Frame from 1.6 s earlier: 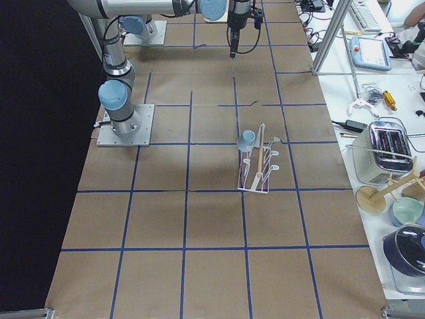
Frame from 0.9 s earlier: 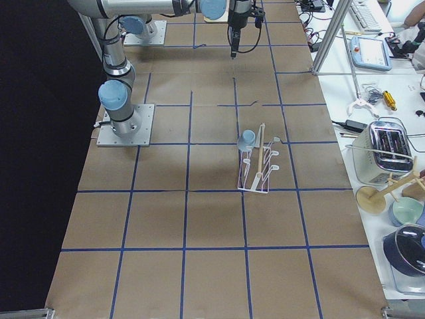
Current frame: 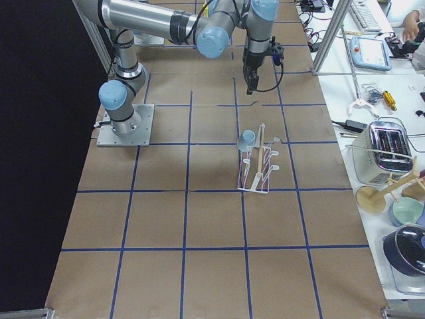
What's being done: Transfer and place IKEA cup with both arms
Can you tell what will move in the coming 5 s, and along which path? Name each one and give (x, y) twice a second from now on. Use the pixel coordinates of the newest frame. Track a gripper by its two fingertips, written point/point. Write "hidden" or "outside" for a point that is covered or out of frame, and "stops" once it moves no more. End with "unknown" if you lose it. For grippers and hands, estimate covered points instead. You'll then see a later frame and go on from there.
light blue cup: (246, 140) (246, 140) (246, 140) (246, 140) (246, 140) (247, 140) (248, 139) (251, 136) (249, 130) (243, 114) (233, 90)
robot's right gripper: (247, 77)/(249, 93) (248, 113)/(253, 131) (243, 124)/(246, 141) (243, 128)/(246, 145) (242, 129)/(246, 147) (243, 131)/(246, 145) (244, 131)/(246, 144) (246, 129)/(248, 141) (245, 124)/(248, 136) (238, 106)/(240, 118) (225, 67)/(227, 81)

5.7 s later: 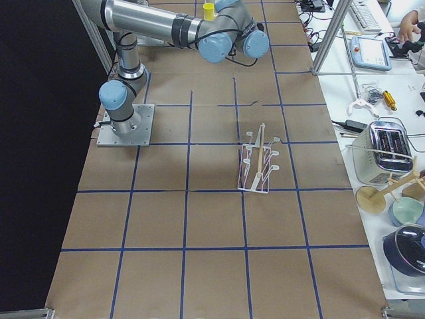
robot's right gripper: (227, 19)/(225, 34) (227, 1)/(225, 14) outside/(221, 1) outside outside/(220, 0) outside/(220, 0) outside/(220, 0) outside outside/(223, 6) (228, 0)/(224, 21) (232, 21)/(229, 42)

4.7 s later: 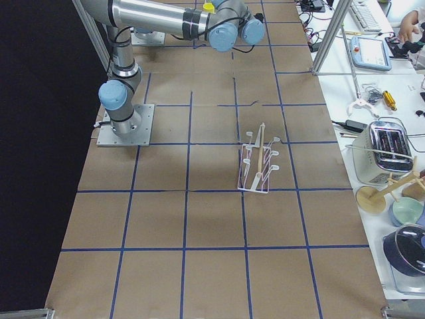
robot's left gripper: outside outside outside outside (229, 4)/(229, 4) (227, 7)/(227, 7) (227, 8)/(227, 9) (227, 3)/(228, 10) outside/(228, 4) outside outside
robot's right gripper: (230, 5)/(226, 26) (233, 31)/(232, 49) (233, 39)/(234, 52) (231, 41)/(232, 55) stops

